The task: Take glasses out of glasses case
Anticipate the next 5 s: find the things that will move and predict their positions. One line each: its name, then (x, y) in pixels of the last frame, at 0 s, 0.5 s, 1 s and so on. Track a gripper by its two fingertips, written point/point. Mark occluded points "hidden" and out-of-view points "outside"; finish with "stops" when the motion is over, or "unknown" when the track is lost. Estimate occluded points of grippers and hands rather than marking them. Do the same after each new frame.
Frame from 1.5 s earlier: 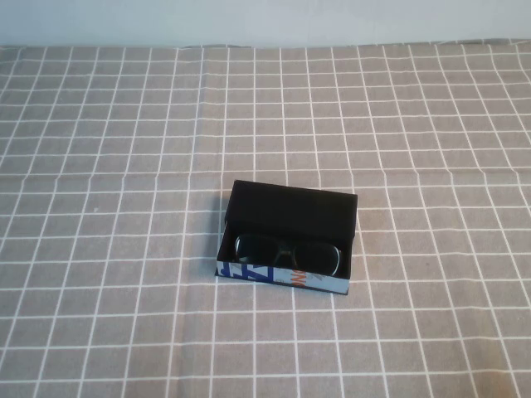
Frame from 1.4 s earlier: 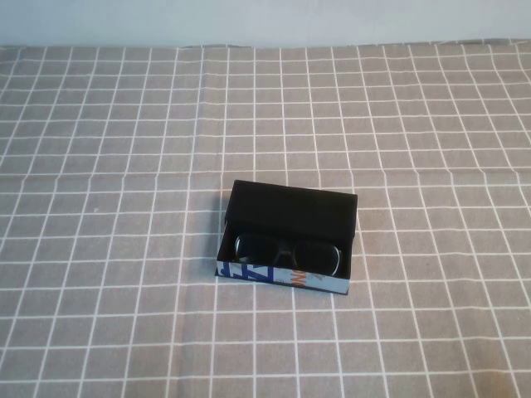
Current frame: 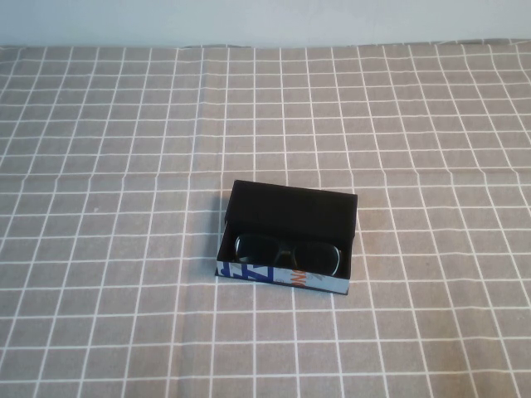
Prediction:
black-framed glasses: (287, 255) (287, 255) (287, 255) (288, 259) (290, 265) (290, 265) (291, 260) (290, 260) (291, 256) (302, 217) (361, 213)
black glasses case with printed front: (288, 236) (288, 236) (288, 236) (289, 242) (290, 248) (290, 248) (290, 246) (290, 245) (292, 244) (294, 238) (292, 231)
robot's right gripper: outside outside (484, 230)/(484, 230) (311, 230)/(314, 226) (279, 257)/(284, 236) (291, 258)/(295, 237) (287, 264)/(292, 243) (282, 263)/(286, 242) (288, 264)/(290, 255) (284, 223)/(286, 219) (360, 195)/(366, 192)

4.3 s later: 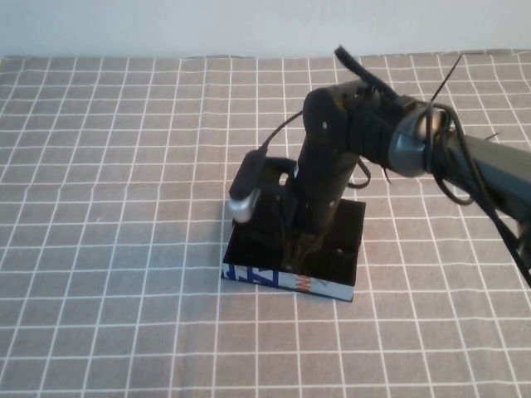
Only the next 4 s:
black-framed glasses: (291, 251) (318, 165) (425, 284) (420, 332) (414, 337) stops
black glasses case with printed front: (295, 243) (292, 231) stops
robot's right gripper: (290, 255)/(291, 251) (309, 178)/(314, 174) (412, 275)/(418, 273) (412, 320)/(421, 321) (417, 327)/(441, 329) (496, 327)/(497, 327) outside outside outside

